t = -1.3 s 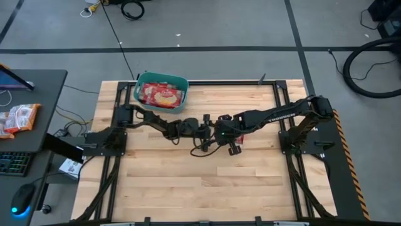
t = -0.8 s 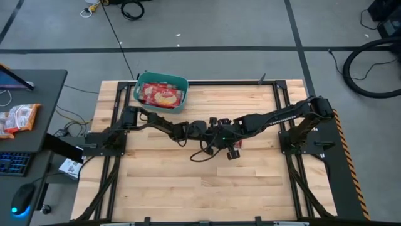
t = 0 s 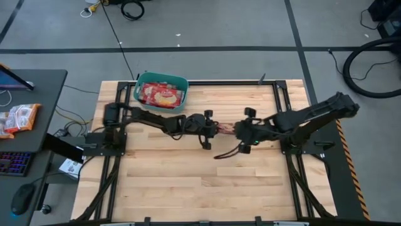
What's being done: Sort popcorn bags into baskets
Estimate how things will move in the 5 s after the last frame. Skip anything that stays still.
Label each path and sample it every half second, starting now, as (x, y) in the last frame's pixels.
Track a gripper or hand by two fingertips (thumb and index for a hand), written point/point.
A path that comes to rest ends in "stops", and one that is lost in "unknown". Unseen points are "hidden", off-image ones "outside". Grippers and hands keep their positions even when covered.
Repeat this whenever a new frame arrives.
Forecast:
red popcorn bag: (227, 129) (202, 98) (174, 89) (170, 91) stops
robot's left gripper: (223, 130)/(223, 131) (200, 100)/(200, 101) (171, 90)/(172, 91) (165, 88)/(165, 89) (167, 92)/(170, 100) (175, 99)/(178, 106) (173, 108)/(176, 115) (160, 115)/(162, 122) (153, 123)/(152, 130) stops
robot's right gripper: (232, 131)/(232, 129) (231, 132)/(232, 129) (226, 134)/(227, 132) (226, 134)/(226, 131) (226, 134)/(227, 131) (230, 132)/(230, 130) (238, 118)/(238, 118) (246, 117)/(246, 116) (255, 117)/(255, 117) stops

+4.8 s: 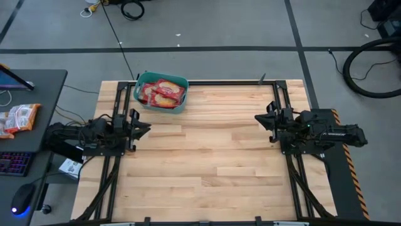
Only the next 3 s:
human hand: outside outside outside (1, 198)/(9, 192) (7, 198)/(20, 188) stops

